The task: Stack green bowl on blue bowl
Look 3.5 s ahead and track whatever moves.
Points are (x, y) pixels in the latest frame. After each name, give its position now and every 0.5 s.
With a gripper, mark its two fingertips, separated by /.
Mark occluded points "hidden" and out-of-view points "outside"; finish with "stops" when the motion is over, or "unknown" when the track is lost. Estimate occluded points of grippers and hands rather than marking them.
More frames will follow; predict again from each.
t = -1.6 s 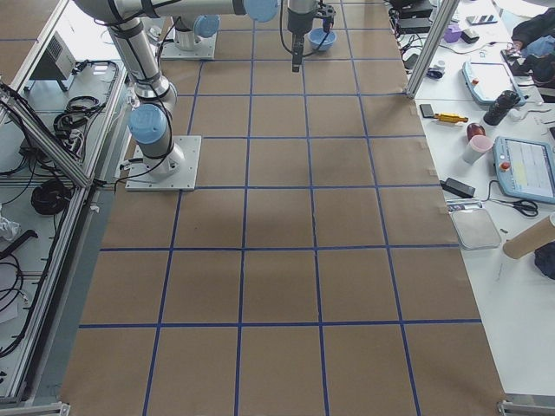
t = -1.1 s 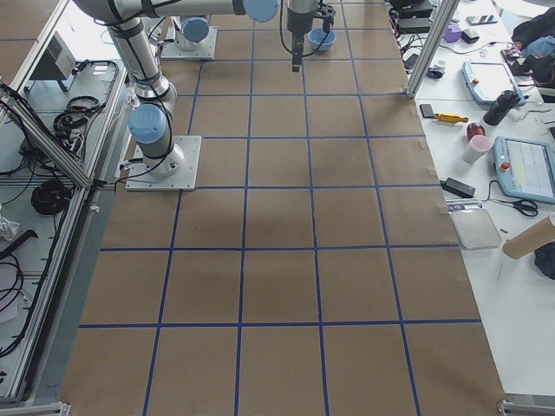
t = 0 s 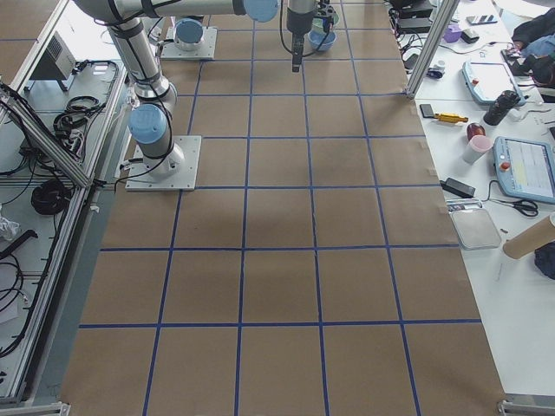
green bowl: (325, 19) (324, 25) (324, 30) (323, 33) stops
right gripper: (324, 15)/(324, 11) (324, 21)/(324, 18) (324, 26)/(324, 23) (323, 24)/(323, 20) (322, 21)/(322, 16) (322, 19)/(322, 14) outside outside

